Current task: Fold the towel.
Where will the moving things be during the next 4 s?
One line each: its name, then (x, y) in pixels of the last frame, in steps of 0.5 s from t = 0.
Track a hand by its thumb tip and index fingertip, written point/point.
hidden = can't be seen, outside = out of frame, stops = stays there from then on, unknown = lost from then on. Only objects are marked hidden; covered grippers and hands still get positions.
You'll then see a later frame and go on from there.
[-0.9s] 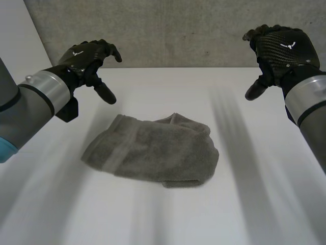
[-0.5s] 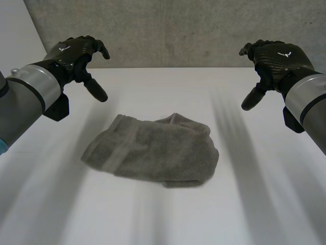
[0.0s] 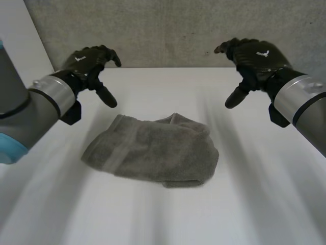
gray towel: (155, 151) (155, 151) (153, 169) (154, 173) (158, 62) (172, 121) (176, 142) stops
left robot hand: (114, 105)/(119, 65) (122, 153)/(138, 124) (124, 152)/(139, 121) (141, 164)/(158, 141) (121, 58)/(132, 45) (126, 124)/(133, 111) (130, 147)/(139, 131) (132, 148)/(144, 128) (134, 149)/(150, 126)
right robot hand: (228, 105)/(215, 52) (206, 159)/(193, 135) (187, 200)/(171, 188) (184, 207)/(168, 196) (204, 66)/(194, 53) (204, 116)/(191, 97) (205, 136)/(191, 117) (208, 134)/(195, 117) (210, 132)/(199, 117)

